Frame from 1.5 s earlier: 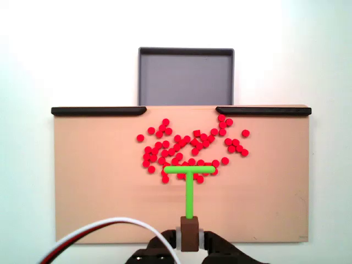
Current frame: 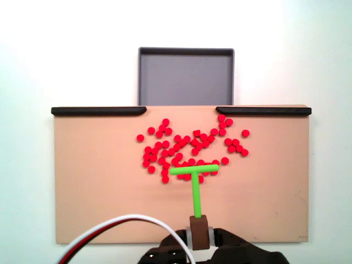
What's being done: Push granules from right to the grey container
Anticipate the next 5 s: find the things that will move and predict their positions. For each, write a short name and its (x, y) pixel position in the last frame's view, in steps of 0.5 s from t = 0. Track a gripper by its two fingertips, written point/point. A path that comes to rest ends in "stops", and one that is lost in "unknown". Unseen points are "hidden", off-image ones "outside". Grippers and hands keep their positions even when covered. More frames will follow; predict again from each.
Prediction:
green T-shaped pusher with brown handle: (196, 205) (195, 205) (194, 205) (193, 205) (245, 209) (288, 209) (296, 190) (301, 174) (294, 168) (290, 161) (283, 157)
robot gripper: (191, 238)/(210, 235) (190, 238)/(209, 235) (190, 238)/(209, 235) (190, 238)/(208, 234) (252, 240)/(268, 231) (304, 237)/(317, 223) (315, 214)/(325, 199) (322, 194)/(329, 178) (314, 186)/(321, 171) (310, 178)/(316, 163) (304, 174)/(310, 159)

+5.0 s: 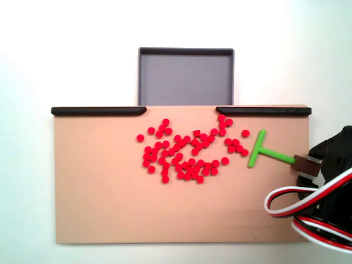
green T-shaped pusher with brown handle: (283, 157) (280, 155) (276, 153) (272, 151) (266, 149) (263, 147) (258, 145) (254, 144) (249, 146) (247, 146) (244, 145)
red granule: (222, 118) (222, 118) (222, 118) (222, 118) (222, 118) (222, 118) (221, 118) (219, 117) (217, 116) (216, 115) (215, 113)
robot gripper: (304, 174)/(310, 159) (300, 171)/(305, 156) (296, 168)/(301, 154) (291, 166)/(297, 151) (285, 163)/(290, 149) (281, 162)/(287, 149) (276, 161)/(282, 146) (272, 160)/(278, 146) (268, 162)/(274, 148) (265, 162)/(272, 148) (262, 163)/(269, 149)

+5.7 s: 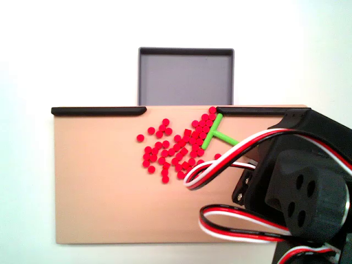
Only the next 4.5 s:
green T-shaped pusher with brown handle: (239, 144) (236, 143) (235, 142) (234, 143) (235, 146) (228, 159) (208, 185) (176, 198) (174, 202) (175, 202)
red granule: (212, 110) (212, 106) (209, 83) (205, 56) stops
robot gripper: (255, 163)/(263, 148) (252, 162)/(260, 148) (251, 161)/(259, 147) (250, 161)/(258, 148) (251, 165)/(259, 151) (238, 181)/(249, 170) (204, 216)/(222, 213) (166, 230)/(184, 231) (165, 234)/(183, 234) (165, 234)/(184, 234)

